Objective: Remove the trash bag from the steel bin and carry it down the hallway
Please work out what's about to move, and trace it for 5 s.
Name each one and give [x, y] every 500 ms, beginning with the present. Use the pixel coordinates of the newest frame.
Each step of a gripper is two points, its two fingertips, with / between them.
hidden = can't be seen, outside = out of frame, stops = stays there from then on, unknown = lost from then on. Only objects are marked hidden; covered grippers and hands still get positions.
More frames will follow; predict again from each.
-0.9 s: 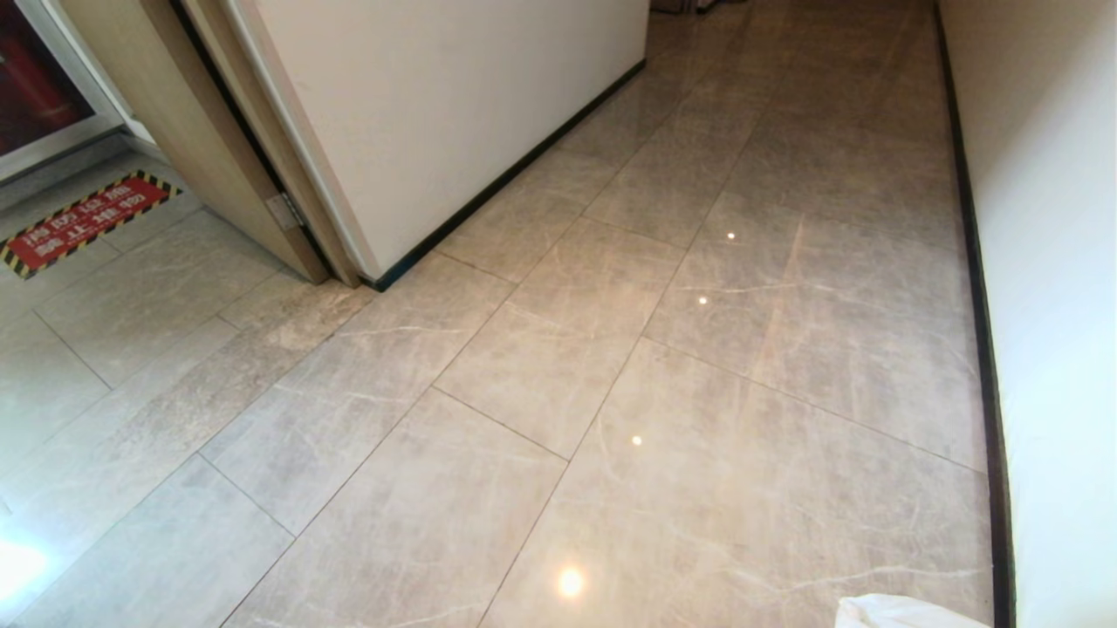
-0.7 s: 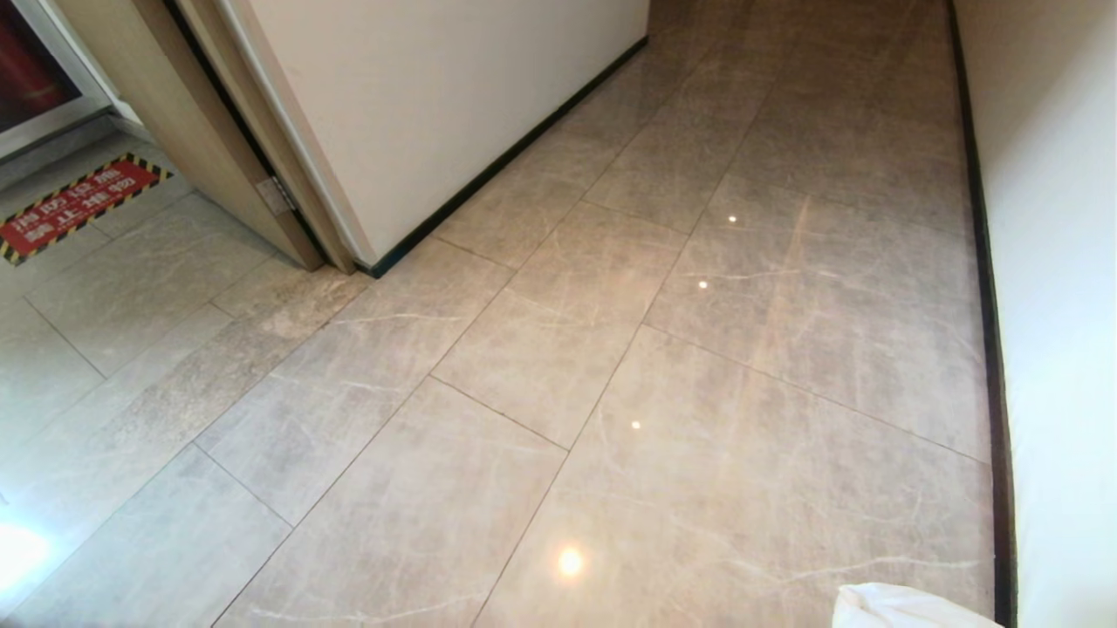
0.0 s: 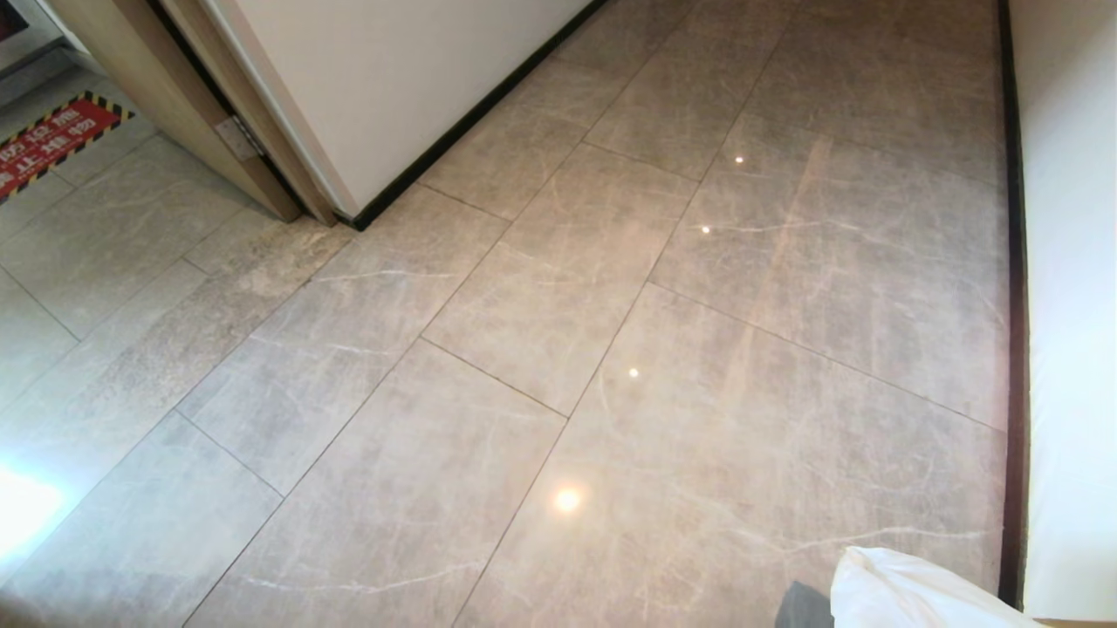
white plastic trash bag with green print: [925, 607] [935, 601] [966, 602] [975, 593] [892, 543] [808, 492] [798, 490] stops
robot's right gripper: outside outside outside outside [931, 462]/[938, 461] [875, 453]/[933, 446] [904, 470]/[985, 462] [1073, 557]/[1077, 557] outside outside outside

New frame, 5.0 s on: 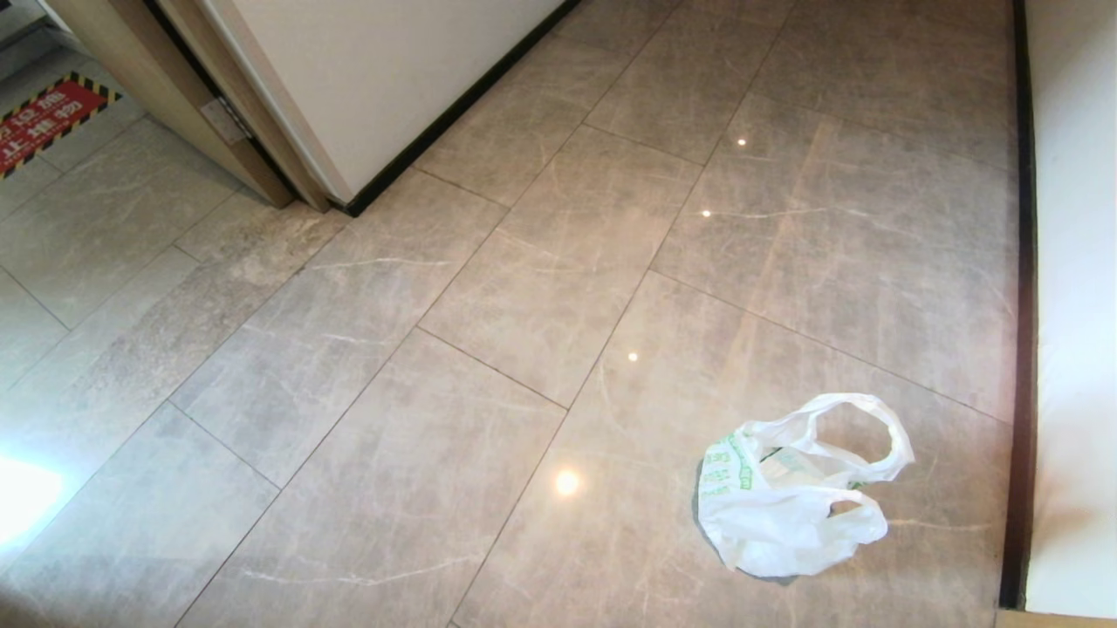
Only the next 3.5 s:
white plastic trash bag with green print: [798, 490] [791, 498] [785, 507] [777, 521] [770, 537] [763, 552] [761, 557] [759, 562]

